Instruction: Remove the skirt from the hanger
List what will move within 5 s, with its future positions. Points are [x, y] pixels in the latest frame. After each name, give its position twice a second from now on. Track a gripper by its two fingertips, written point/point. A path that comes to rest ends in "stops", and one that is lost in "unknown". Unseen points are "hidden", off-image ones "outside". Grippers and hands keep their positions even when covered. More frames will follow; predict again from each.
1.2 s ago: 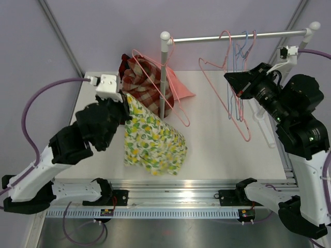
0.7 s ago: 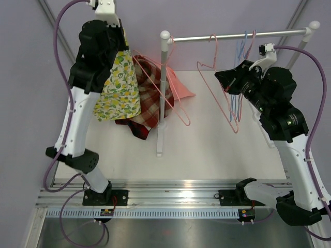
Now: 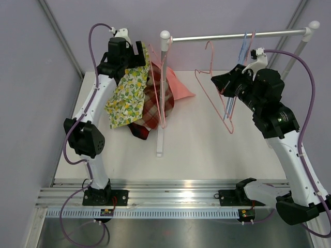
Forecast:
lemon-print skirt: [128, 90] [127, 92] [126, 93] [125, 92] [116, 100] [107, 107] [107, 107] [106, 106] [104, 103] [102, 101] [99, 98]
pink wire hanger: [215, 88] [227, 87] [213, 73] [214, 80] [204, 71] [211, 74] [212, 73] [212, 73] [210, 72] [209, 72] [208, 73]
blue wire hanger: [235, 76] [229, 72] [232, 74] [232, 74] [234, 75] [236, 72] [237, 71] [236, 71] [234, 72] [235, 73] [239, 74]
blue wire hanger: [237, 76] [235, 74] [235, 74] [236, 74] [240, 75] [242, 73] stops
pink wire hanger: [242, 75] [239, 74] [240, 74] [240, 74] [244, 75] [247, 74] stops
robot's left gripper: [126, 60]/[143, 58] [117, 60]/[136, 57] [109, 82]/[128, 79] [101, 87]/[121, 85] [88, 112]/[109, 112] [92, 137]/[111, 135] [99, 131]/[116, 121] [103, 134]/[116, 124] [111, 128]/[116, 121] [108, 122]/[108, 122] [101, 49]/[101, 49]
robot's right gripper: [214, 78]/[214, 78] [228, 76]/[228, 76] [212, 61]/[212, 61] [211, 64]/[230, 69] [255, 109]/[274, 108] [247, 135]/[265, 134] [246, 136]/[264, 136] [250, 137]/[269, 135] [241, 132]/[260, 131] [240, 130]/[258, 129] [244, 135]/[262, 134]

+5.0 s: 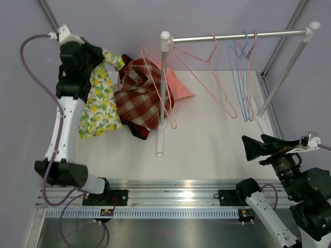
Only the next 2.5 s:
lemon-print skirt: [99, 98] [139, 69] [146, 73] stops
blue wire hanger: [239, 74] [235, 74] [234, 74] [233, 74] [233, 73] [231, 73]
robot's left gripper: [101, 49]/[101, 49] [148, 51]/[148, 51] [138, 79]/[153, 73] [95, 76]/[116, 70] [88, 132]/[109, 130] [90, 136]/[110, 135]
robot's right gripper: [244, 135]/[262, 134] [247, 139]/[265, 138] [251, 141]/[270, 140] [256, 138]/[276, 136] [265, 145]/[286, 142] [262, 146]/[283, 142]

